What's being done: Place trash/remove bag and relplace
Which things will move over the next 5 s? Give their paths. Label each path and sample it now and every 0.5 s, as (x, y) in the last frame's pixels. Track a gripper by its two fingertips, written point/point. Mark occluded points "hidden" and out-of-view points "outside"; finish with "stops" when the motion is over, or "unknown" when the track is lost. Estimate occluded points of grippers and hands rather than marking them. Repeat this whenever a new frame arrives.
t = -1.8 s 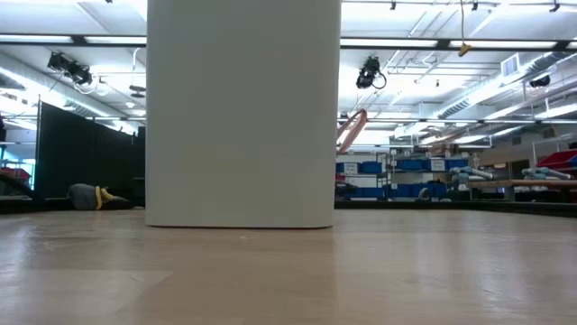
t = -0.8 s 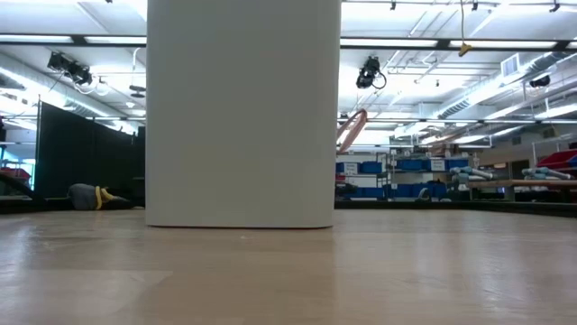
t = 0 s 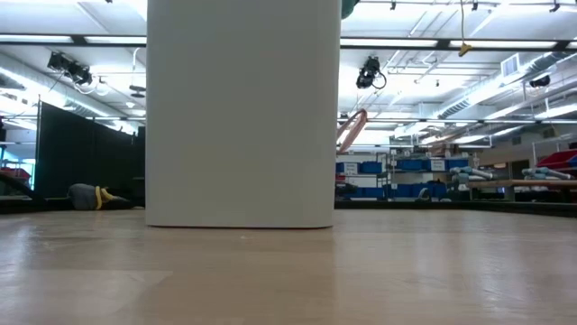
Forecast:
green bin liner: (343, 5) (344, 9) (344, 13) (343, 16) (343, 16) (340, 13) (340, 11) (341, 13) (342, 13) (342, 12) (344, 7)
robot's right gripper: (336, 1)/(336, 1) (339, 10)/(339, 10) (345, 28)/(345, 28) (336, 31)/(336, 31) (336, 30)/(336, 30) (329, 19)/(333, 26) outside outside outside outside outside

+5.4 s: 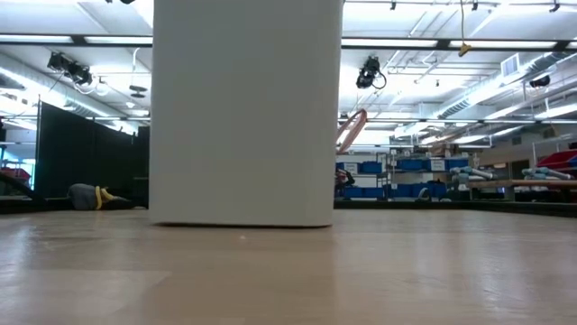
white trash bin: (245, 105) (249, 106) (261, 106) (266, 107) (266, 107) (268, 107) stops
robot's left gripper: outside outside outside outside outside outside outside (173, 0)/outside (177, 11)/(177, 11) (181, 7)/(180, 6) (185, 3)/(184, 2)
robot's right gripper: outside outside outside outside outside outside (339, 3)/(340, 7) (338, 34)/(338, 35) outside outside outside

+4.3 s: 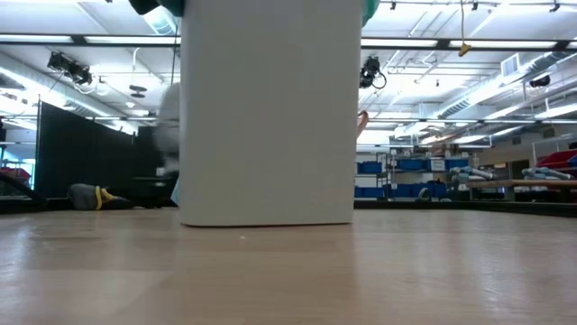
white trash bin: (270, 107) (271, 107) (273, 107) (275, 107) (278, 106) (280, 104) (285, 105) (290, 106) (292, 107) (292, 107) (299, 107)
green bin liner: (274, 7) (277, 7) (280, 7) (283, 6) (289, 5) (293, 5) (299, 5) (303, 5) (304, 5) (305, 5) (310, 4)
robot's left gripper: (179, 9)/(178, 8) (185, 2)/(184, 1) (185, 2)/(185, 1) (185, 2)/(185, 1) outside outside outside outside outside outside outside

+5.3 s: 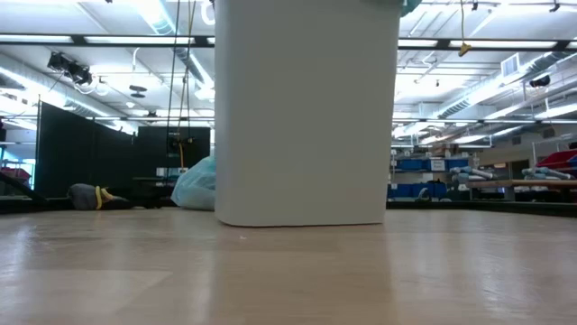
white trash bin: (304, 107) (305, 107) (306, 107) (306, 107) (307, 107) (308, 107) (313, 107) (321, 107) stops
green bin liner: (314, 3) (315, 3) (312, 3) (312, 3) (313, 3) (315, 4) (318, 5) (323, 6) stops
robot's left gripper: outside outside outside outside outside (213, 10)/(214, 9) (226, 25)/(228, 24) (225, 27)/(226, 26) (225, 26)/(227, 25) (225, 26)/(227, 25) (222, 23)/(223, 21)

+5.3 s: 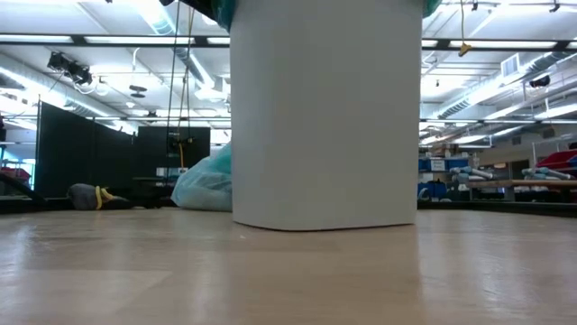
white trash bin: (325, 107) (337, 107) (340, 107) (357, 107) (372, 105) (383, 105) (391, 107) (393, 107) (397, 107) stops
green bin liner: (326, 7) (335, 9) (337, 9) (354, 6) (369, 3) (379, 3) (386, 3) (389, 2) (392, 3) stops
robot's left gripper: (224, 24)/(226, 22) (234, 37)/(236, 35) (235, 35)/(237, 34) (245, 31)/(247, 29) outside outside outside outside (264, 0)/outside outside outside
robot's right gripper: outside outside (409, 25)/(409, 25) (403, 9)/(403, 9) outside/(419, 2) outside outside outside outside outside outside

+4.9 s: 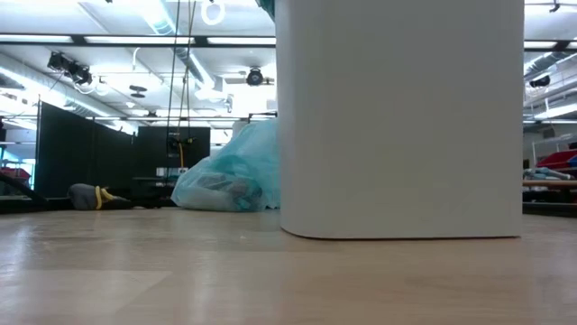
white trash bin: (400, 107) (400, 107) (400, 107) (400, 107) (401, 107) (404, 107) (409, 107) (409, 107) (409, 106) (417, 103) (421, 104)
green bin liner: (395, 3) (395, 3) (395, 3) (395, 3) (396, 3) (398, 5) (402, 7) (401, 9) (401, 13) (405, 13) (408, 11)
robot's left gripper: outside outside outside outside outside (274, 2)/outside (279, 12)/(281, 10) (284, 29)/(287, 27) (286, 48)/(288, 48) (283, 33)/(286, 33) (287, 9)/(290, 9)
robot's right gripper: outside outside outside outside outside outside outside outside outside/(494, 2) outside outside

